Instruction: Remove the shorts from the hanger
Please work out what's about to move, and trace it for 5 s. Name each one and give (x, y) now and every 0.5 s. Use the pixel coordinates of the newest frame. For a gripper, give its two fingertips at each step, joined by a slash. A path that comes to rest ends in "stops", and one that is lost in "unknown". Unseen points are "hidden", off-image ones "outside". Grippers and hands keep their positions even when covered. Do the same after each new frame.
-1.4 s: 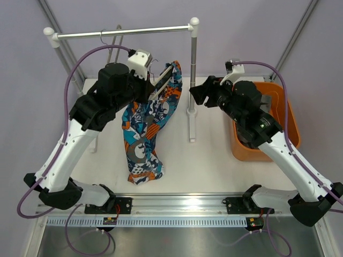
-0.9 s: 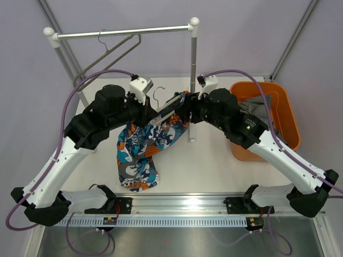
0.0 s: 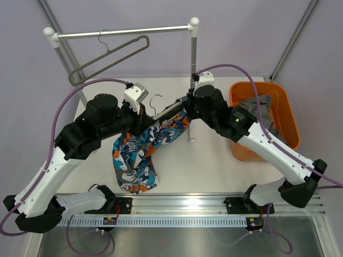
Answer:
blue and orange patterned shorts: (144, 147) (144, 148) (145, 150) (143, 152) (144, 154) (146, 151) (155, 164) (193, 137) (245, 105) (271, 105) (260, 120)
cream hanger: (155, 120) (156, 122) (157, 122) (154, 110) (159, 90) (154, 68) (146, 55) (147, 66) (151, 84) (152, 94) (152, 95)
robot's left gripper: (155, 121)/(155, 121) (155, 125)/(155, 125) (152, 124)/(152, 124) (151, 110)/(151, 110) (157, 88)/(157, 88) (151, 65)/(151, 65) (140, 50)/(140, 50) (145, 66)/(145, 66) (151, 89)/(151, 89) stops
robot's right gripper: (186, 105)/(187, 105) (198, 96)/(198, 96) (195, 104)/(195, 104) (177, 126)/(177, 126) (156, 151)/(156, 151) (150, 171)/(150, 171) (158, 176)/(158, 175) (221, 75)/(221, 75) (314, 8)/(314, 8) (336, 30)/(336, 30) (289, 57)/(289, 57)

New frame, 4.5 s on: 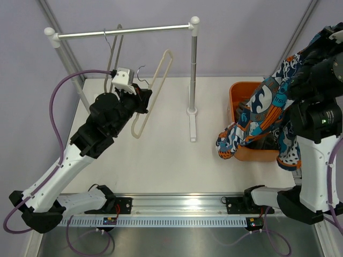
blue and orange patterned shorts: (271, 108) (259, 120) (255, 126) (251, 127) stops
cream hanger: (152, 94) (152, 95) (151, 96) (153, 91) (157, 76) (153, 59) (152, 53) (150, 53) (147, 54) stops
robot's left gripper: (151, 91)/(151, 91) (151, 91)/(151, 91) (151, 93)/(151, 93) (153, 89)/(153, 89) (158, 70)/(159, 70) (153, 53)/(153, 53) (149, 47)/(149, 47) (149, 50)/(149, 50) (145, 56)/(150, 55) (141, 52)/(156, 54) (130, 75)/(148, 79)
robot's right gripper: (334, 31)/(334, 31) (285, 63)/(285, 63) (249, 116)/(249, 116) (252, 98)/(260, 107) (258, 86)/(269, 98) (257, 86)/(269, 97) (255, 87)/(267, 97) (254, 89)/(266, 98) (253, 90)/(265, 99) (252, 91)/(265, 100) (245, 96)/(260, 103)

